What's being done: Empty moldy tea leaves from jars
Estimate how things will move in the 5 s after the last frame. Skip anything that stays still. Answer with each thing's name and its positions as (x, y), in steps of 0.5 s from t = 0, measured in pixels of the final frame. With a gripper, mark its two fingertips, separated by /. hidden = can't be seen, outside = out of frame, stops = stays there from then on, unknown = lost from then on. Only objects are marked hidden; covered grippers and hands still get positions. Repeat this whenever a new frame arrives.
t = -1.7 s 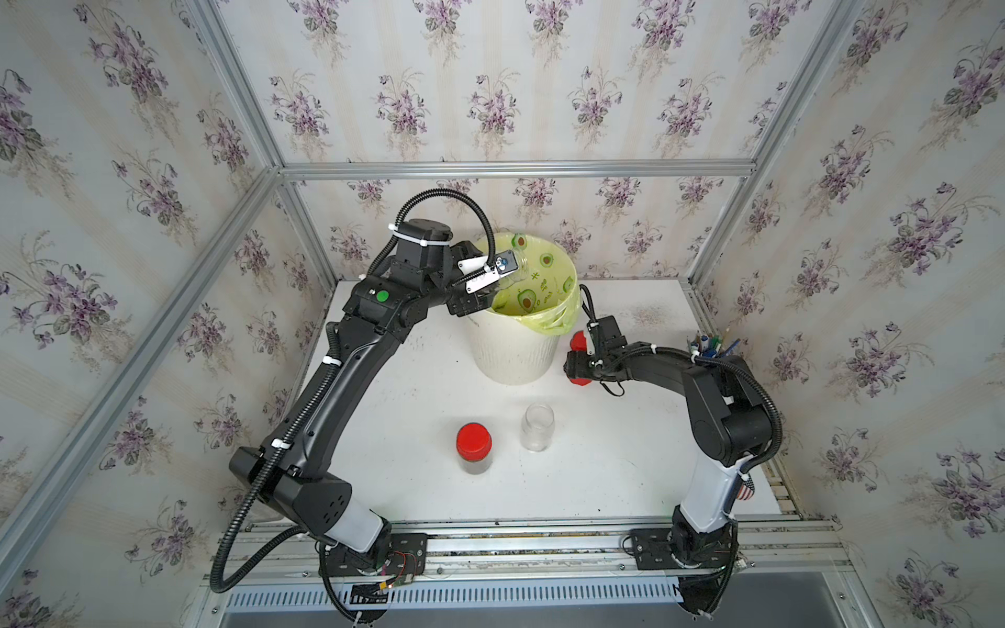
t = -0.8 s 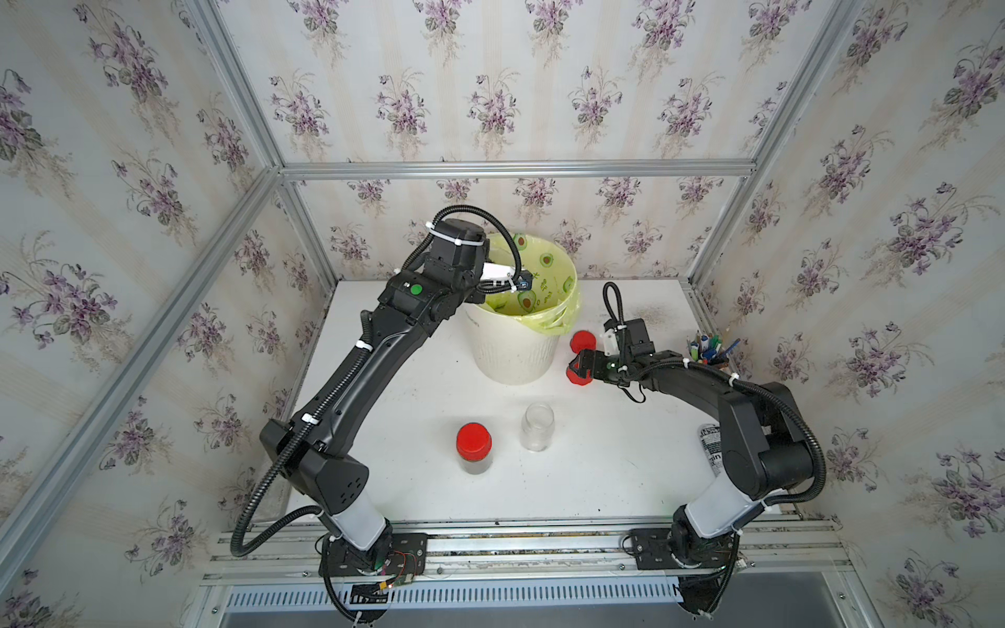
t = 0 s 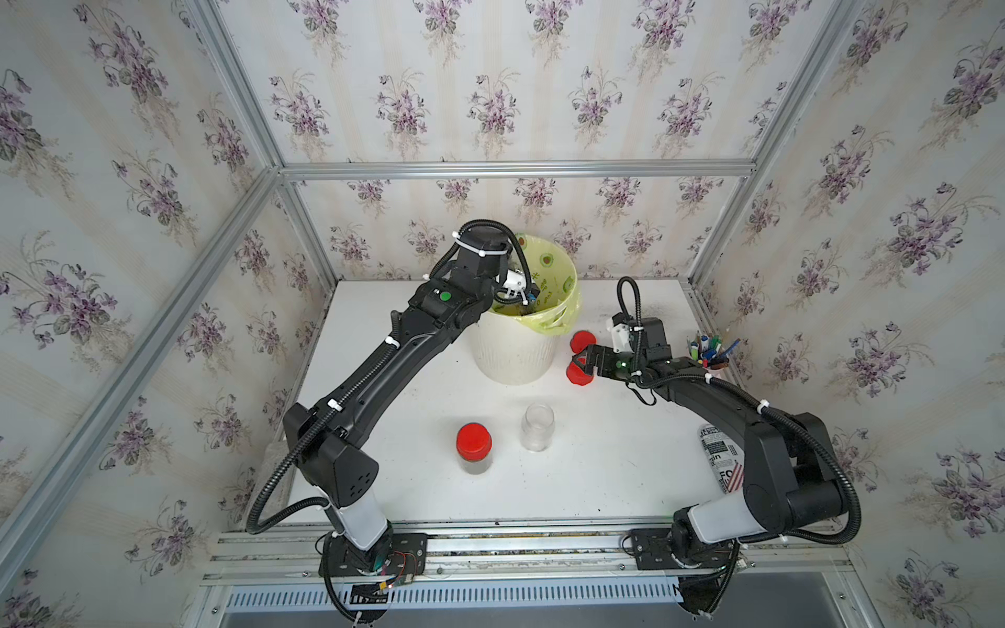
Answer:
robot's left gripper: (493, 235)/(477, 266) (497, 233)/(478, 263) (496, 236)/(476, 266) (499, 234)/(479, 265) (500, 235)/(480, 266) (495, 232)/(483, 267) (490, 239)/(493, 277) (498, 244)/(505, 283) stops
robot's right gripper: (576, 358)/(604, 364) (576, 357)/(604, 363) (576, 355)/(604, 361) (577, 353)/(604, 359) (578, 351)/(606, 357) (580, 347)/(605, 351) (580, 323)/(593, 323) (578, 288)/(585, 287) (563, 273)/(568, 272) (543, 278)/(549, 277) (539, 279)/(545, 278)

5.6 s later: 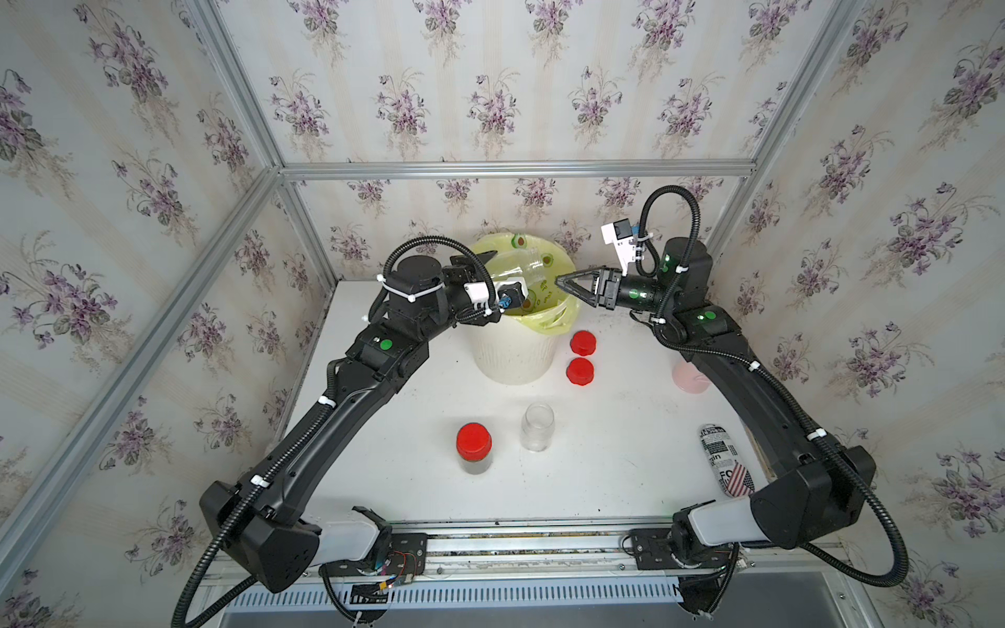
clear plastic jar: (515, 273) (517, 273) (517, 276) (516, 279) (515, 280) (513, 281) (525, 276) (562, 292) (584, 354) (590, 372) (584, 386)
robot's left gripper: (495, 253)/(507, 291) (496, 254)/(509, 292) (498, 257)/(511, 295) (498, 260)/(510, 298) (498, 259)/(511, 299) (496, 256)/(511, 300) (487, 255)/(505, 302) (455, 241)/(488, 281) (437, 234)/(480, 267) stops
robot's right gripper: (559, 279)/(565, 278) (550, 274)/(554, 273) (536, 276)/(540, 275) (528, 281)/(530, 280) (528, 282)/(529, 282) (527, 283)/(527, 283) (548, 273)/(548, 273) (593, 290)/(594, 289) (611, 348)/(612, 348) (614, 365)/(615, 365) (603, 378)/(605, 378)

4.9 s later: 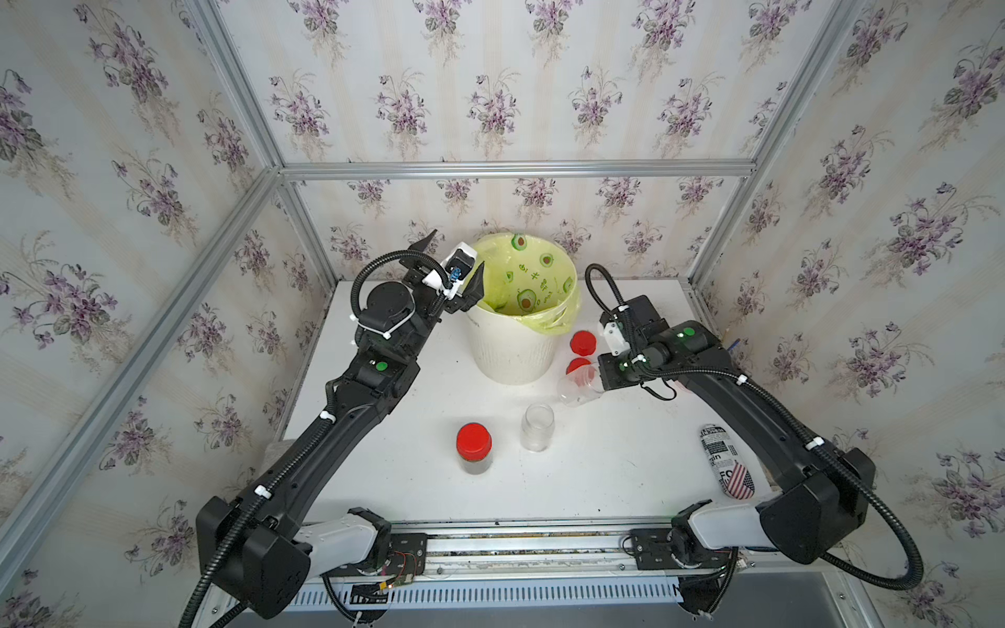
robot's left gripper: (436, 232)/(480, 264) (438, 234)/(482, 265) (441, 235)/(484, 266) (442, 235)/(485, 267) (443, 235)/(485, 267) (442, 234)/(485, 267) (433, 233)/(479, 263) (408, 240)/(458, 262) stops
robot's right gripper: (605, 377)/(607, 377) (602, 381)/(603, 380) (598, 378)/(600, 378) (596, 381)/(599, 380) (592, 384)/(603, 381) (585, 372)/(612, 366) (554, 373)/(581, 358) (498, 420)/(520, 394) (474, 443)/(496, 415) (468, 447)/(490, 420) (465, 453)/(488, 426)

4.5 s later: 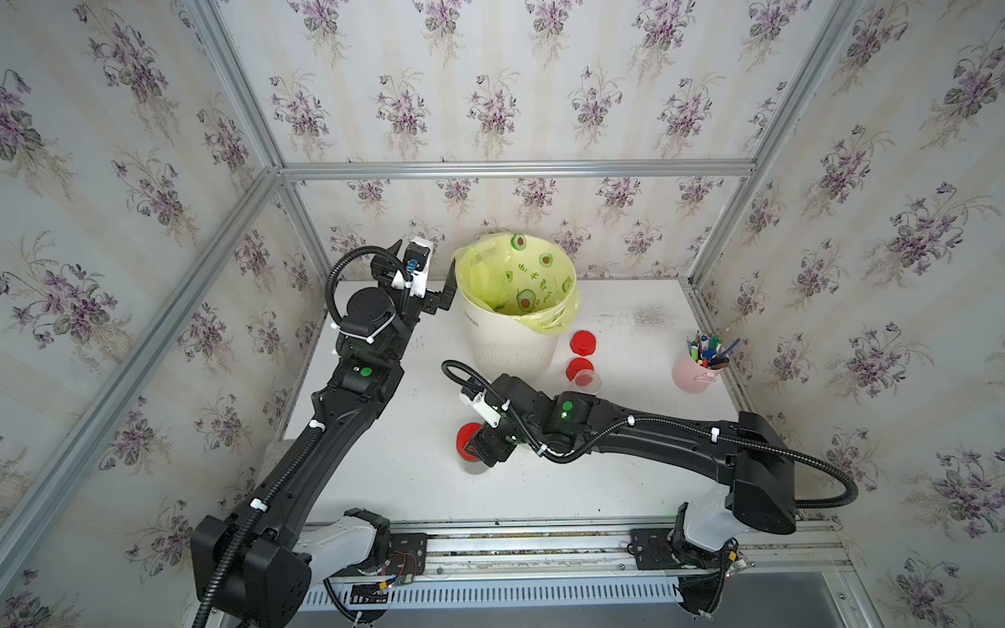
red-lidded jar of tea leaves: (474, 449) (474, 449) (474, 449) (474, 449) (480, 450) (487, 440) (511, 383) (527, 335) (519, 313) (505, 310) (493, 308)
robot's left gripper: (401, 242)/(452, 261) (400, 242)/(451, 261) (401, 242)/(452, 261) (401, 242)/(452, 261) (401, 242)/(452, 261) (404, 240)/(454, 260) (432, 243)/(471, 280) (472, 278)/(488, 327) (484, 288)/(495, 335) stops
robot's right gripper: (468, 447)/(490, 420) (464, 453)/(487, 426) (459, 452)/(483, 425) (458, 451)/(480, 426) (461, 446)/(479, 426) (469, 435)/(488, 415) (488, 367)/(510, 351) (521, 325)/(543, 311) (512, 304)/(532, 288) (494, 301)/(510, 283) (488, 301)/(504, 283)

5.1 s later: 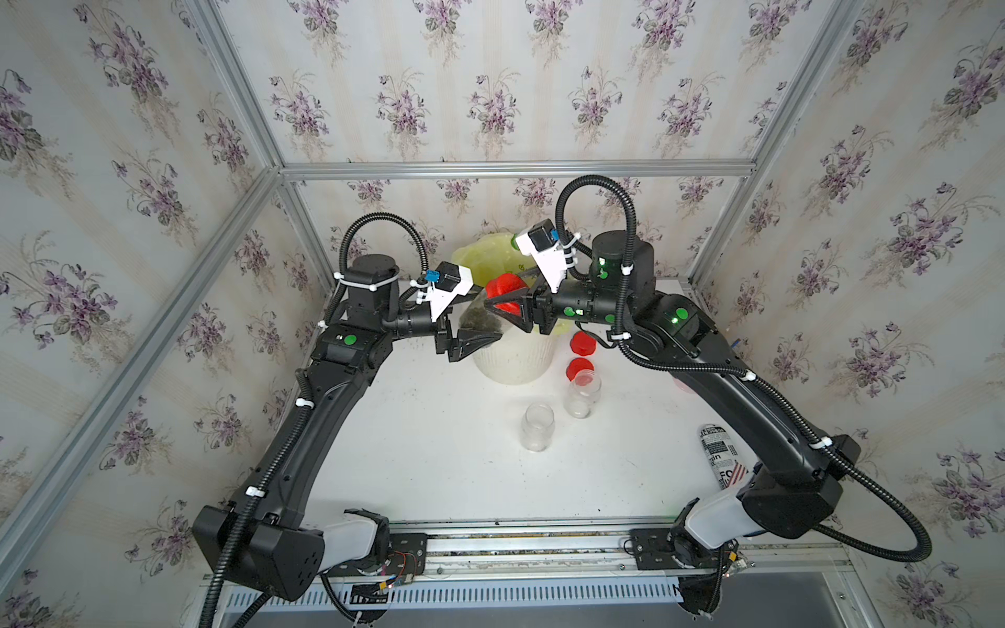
robot's right gripper: (488, 301)/(504, 282) (489, 301)/(504, 282) (489, 303)/(503, 284) (487, 312)/(506, 286) (503, 312)/(527, 284) (501, 302)/(522, 279) (501, 300)/(514, 285) (503, 302)/(512, 283) (507, 316)/(507, 288) (512, 328)/(507, 291) (508, 323)/(516, 279)

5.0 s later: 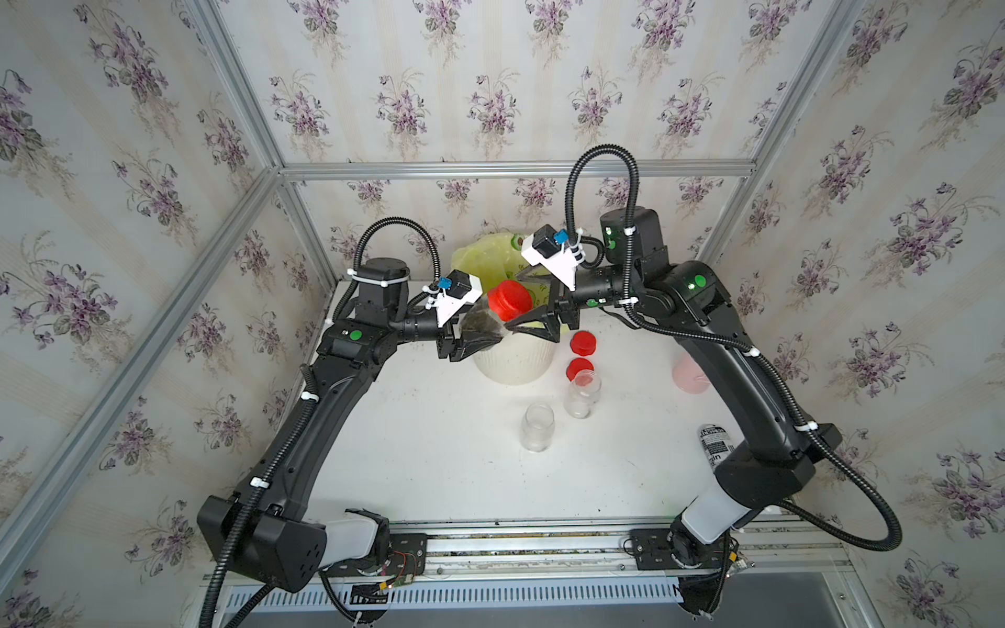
robot's right gripper: (508, 323)/(516, 279) (515, 310)/(539, 283) (507, 297)/(531, 281) (498, 299)/(518, 286) (499, 300)/(515, 287) (494, 305)/(506, 283) (498, 316)/(501, 286) (504, 324)/(501, 292) (502, 329)/(501, 285) (504, 309)/(521, 269) (500, 304)/(532, 282)

